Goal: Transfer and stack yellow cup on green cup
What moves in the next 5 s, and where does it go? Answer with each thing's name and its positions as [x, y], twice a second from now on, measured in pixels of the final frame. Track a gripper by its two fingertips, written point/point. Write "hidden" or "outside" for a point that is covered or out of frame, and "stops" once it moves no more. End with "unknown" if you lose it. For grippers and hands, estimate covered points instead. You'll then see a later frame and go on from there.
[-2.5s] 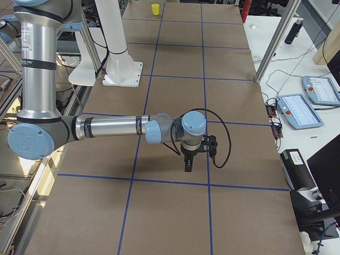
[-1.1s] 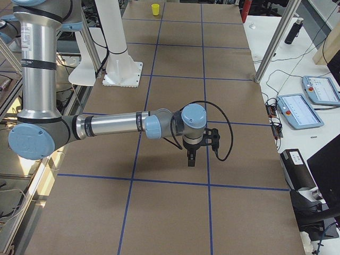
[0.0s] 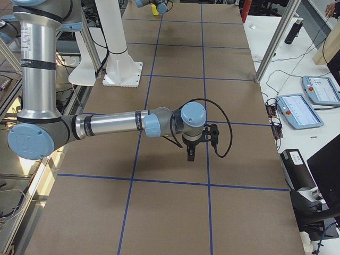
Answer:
robot's left gripper: [155, 2]/[163, 8] [151, 9]/[159, 11] [150, 10]/[158, 12] [150, 9]/[158, 10] [150, 8]/[158, 9] [150, 7]/[158, 8] [151, 5]/[157, 5] [154, 0]/[160, 2] outside outside outside
robot's right gripper: [190, 139]/[190, 157] [192, 137]/[192, 155] [193, 136]/[193, 153] [193, 135]/[194, 153] [193, 135]/[194, 153] [193, 135]/[194, 153] [193, 134]/[194, 152] [193, 132]/[194, 150] [194, 132]/[195, 150] [195, 132]/[195, 150] [196, 129]/[195, 147]

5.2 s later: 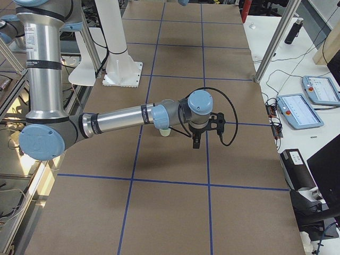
yellow cup: hidden hidden hidden [195, 39] [185, 46] [179, 50] stops
robot's left gripper: outside/[223, 1] [219, 13]/[219, 17] [210, 30]/[208, 33] [196, 45]/[192, 47] [184, 57]/[178, 57] [182, 58]/[174, 58] stops
robot's right gripper: [197, 127]/[196, 144] [207, 107]/[207, 123] [211, 85]/[212, 99] [204, 68]/[204, 81] [195, 54]/[194, 67] [189, 52]/[188, 64] [185, 51]/[183, 63] [182, 52]/[181, 63] [182, 54]/[180, 63] stops

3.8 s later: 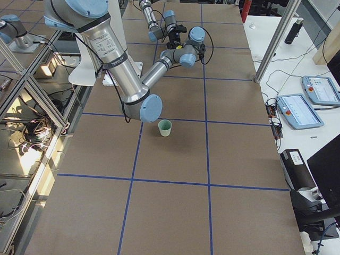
yellow cup: [178, 50] [178, 50] [178, 50] [178, 50] [178, 50] [178, 50] [183, 56] [199, 74] [215, 93] [205, 103] [189, 111]
robot's left gripper: [182, 58]/[175, 58] [182, 58]/[175, 58] [182, 58]/[175, 58] [182, 58]/[175, 58] [182, 58]/[175, 58] [182, 58]/[175, 58] [183, 56]/[173, 54] [186, 55]/[177, 54] [198, 49]/[191, 50] [212, 35]/[207, 38] [220, 20]/[216, 23]
robot's right gripper: [182, 54]/[181, 63] [181, 54]/[180, 63] [180, 55]/[179, 62] [180, 56]/[179, 61] [179, 57]/[179, 59] [179, 57]/[179, 58] [181, 60]/[181, 60] [200, 76]/[200, 77] [220, 96]/[220, 97] [205, 109]/[205, 110] [186, 117]/[186, 117]

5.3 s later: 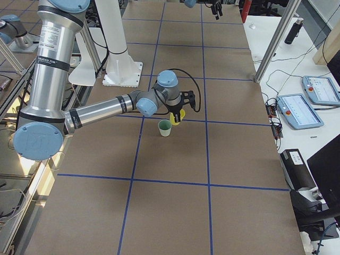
yellow cup: [177, 117] [172, 118] [169, 120] [168, 122] [167, 123] [165, 126] stops
robot's left gripper: [221, 16]/[218, 20] [222, 16]/[218, 19] [222, 16]/[218, 19] [222, 16]/[218, 20] [221, 16]/[218, 20] [220, 16]/[217, 20] [215, 5]/[211, 10] outside/[200, 1] outside outside outside
robot's right gripper: [178, 120]/[179, 120] [173, 121]/[173, 122] [170, 122]/[170, 123] [169, 124]/[170, 124] [169, 124]/[169, 126] [168, 119]/[170, 130] [175, 126]/[177, 139] [180, 149]/[184, 164] [179, 156]/[182, 173] [178, 155]/[178, 174] [179, 155]/[179, 174]

